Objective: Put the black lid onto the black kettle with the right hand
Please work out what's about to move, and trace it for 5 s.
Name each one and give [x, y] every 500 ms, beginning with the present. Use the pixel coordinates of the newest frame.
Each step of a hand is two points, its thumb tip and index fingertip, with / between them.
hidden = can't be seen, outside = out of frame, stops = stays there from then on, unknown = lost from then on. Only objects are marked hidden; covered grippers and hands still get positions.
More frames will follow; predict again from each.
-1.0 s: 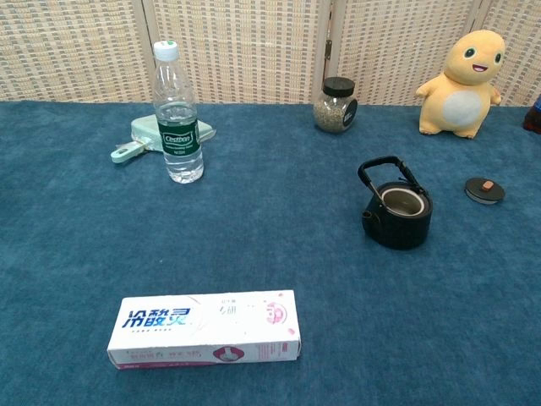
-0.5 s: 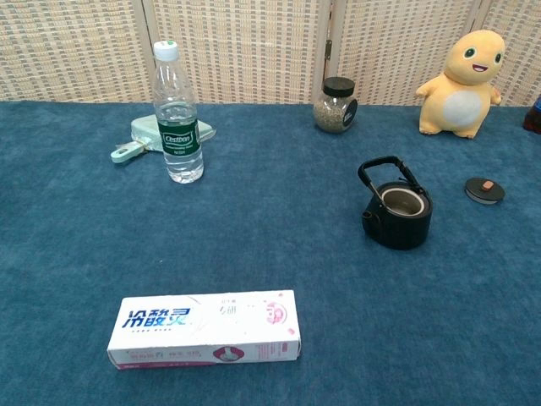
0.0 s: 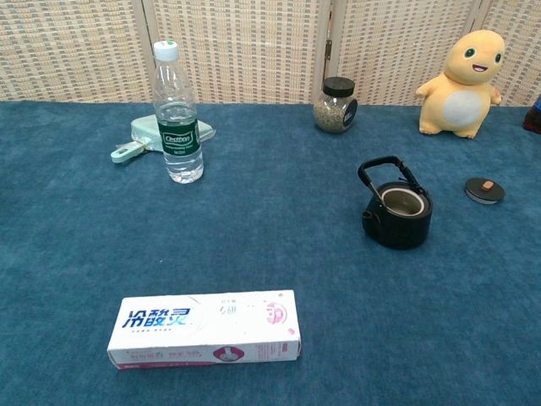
black lid with orange knob: [484, 191] [484, 191] [484, 191] [484, 191] [484, 191] [484, 191] [484, 191] [484, 191] [481, 186] [471, 169] [443, 150]
five-fingered robot hand: outside outside [539, 167]/[538, 128] [531, 179]/[520, 141] [515, 194]/[502, 160] [501, 201]/[491, 170] [492, 204]/[483, 173] [485, 206]/[478, 178] [479, 200]/[476, 173] [471, 184]/[463, 156] [445, 167]/[431, 136]

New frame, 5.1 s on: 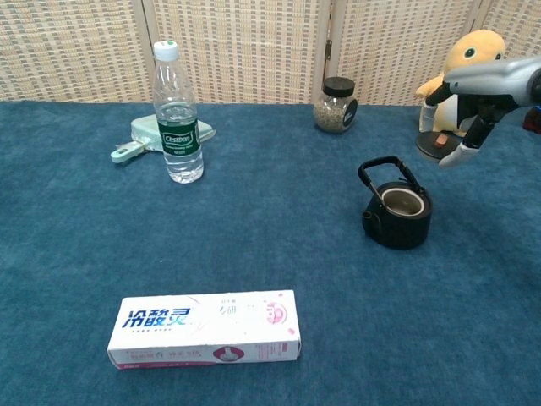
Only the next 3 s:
black lid with orange knob: [438, 146] [418, 165] [409, 179] [405, 187] [405, 192] [404, 199] [403, 200]
five-fingered robot hand: [440, 164]/[424, 132] [421, 184]/[407, 150] [413, 198]/[398, 164] [410, 206]/[393, 172] [413, 205]/[396, 171] [417, 196]/[403, 164] [498, 159]/[487, 123]

